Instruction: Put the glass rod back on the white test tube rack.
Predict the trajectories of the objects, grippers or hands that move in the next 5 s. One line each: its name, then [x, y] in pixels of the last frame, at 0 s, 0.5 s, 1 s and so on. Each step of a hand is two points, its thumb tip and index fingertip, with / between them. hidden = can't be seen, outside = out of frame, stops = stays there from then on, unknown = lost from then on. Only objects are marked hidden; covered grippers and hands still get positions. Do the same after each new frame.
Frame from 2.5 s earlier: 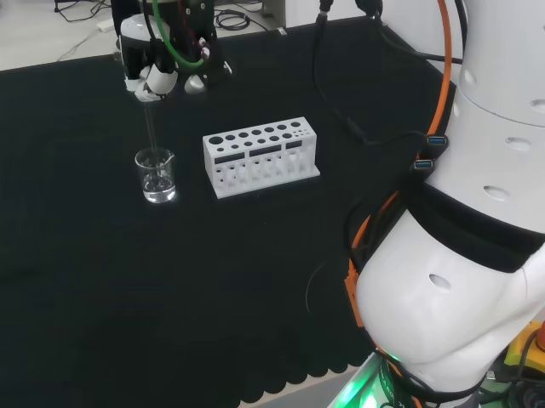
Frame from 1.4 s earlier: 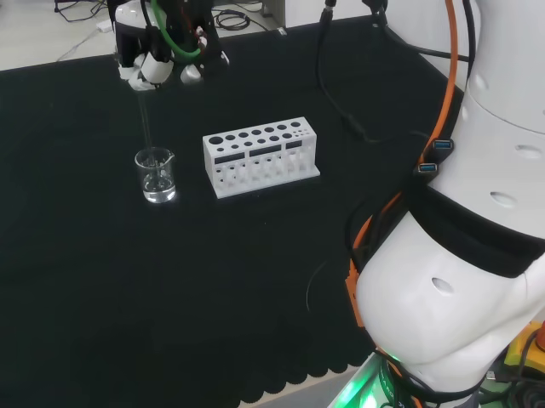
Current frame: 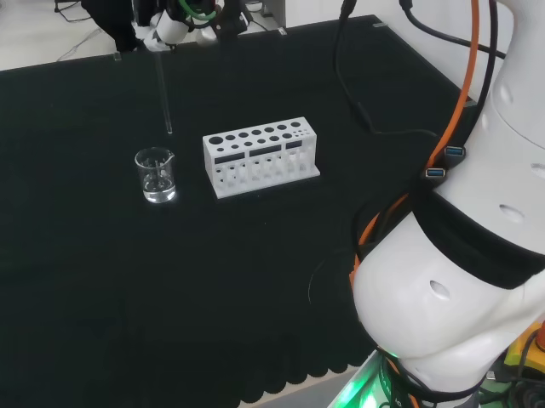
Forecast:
clear glass rod: [163, 88] [185, 65] [209, 56] [230, 56] [250, 56] [265, 53] [276, 47] [283, 48] [283, 58] [283, 68] [278, 75]
five-fingered robot hand: [154, 46]/[151, 37] [179, 20]/[176, 14] [205, 13]/[201, 8] [227, 14]/[223, 9] [249, 16]/[245, 10] [265, 12]/[261, 8] [277, 6]/[274, 3] [284, 7]/[281, 3] [284, 17]/[281, 11] [282, 27]/[280, 19] [277, 33]/[273, 24]

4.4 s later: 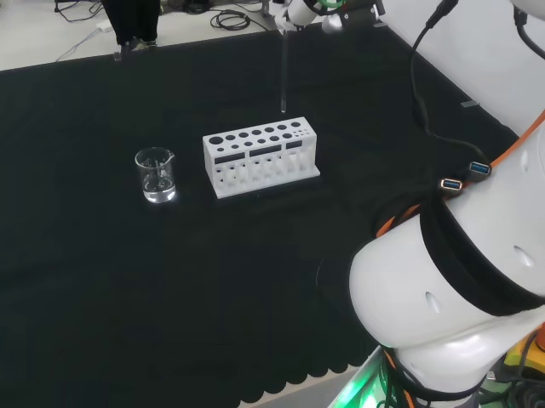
clear glass rod: [284, 67] [279, 73] [274, 80] [272, 83] [272, 85] [274, 85] [275, 87] [274, 91] [273, 94] [271, 95] [271, 99]
five-fingered robot hand: [284, 25]/[281, 18] [278, 32]/[274, 23] [273, 39]/[267, 29] [272, 42]/[266, 32] [272, 45]/[266, 34] [274, 44]/[267, 35] [275, 47]/[268, 37] [274, 50]/[266, 40] [273, 53]/[265, 43] [270, 55]/[263, 45] [271, 59]/[263, 49]

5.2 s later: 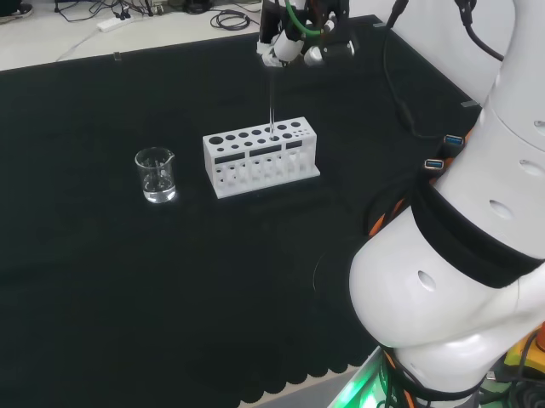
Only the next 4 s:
clear glass rod: [272, 100] [275, 107] [275, 112] [275, 117] [274, 119] [271, 119] stops
five-fingered robot hand: [272, 61]/[264, 51] [274, 67]/[267, 57] [275, 73]/[268, 63] [275, 78]/[268, 70] [274, 80]/[266, 70] [271, 79]/[263, 67] [272, 76]/[261, 61] [273, 73]/[259, 53] [273, 70]/[258, 48]

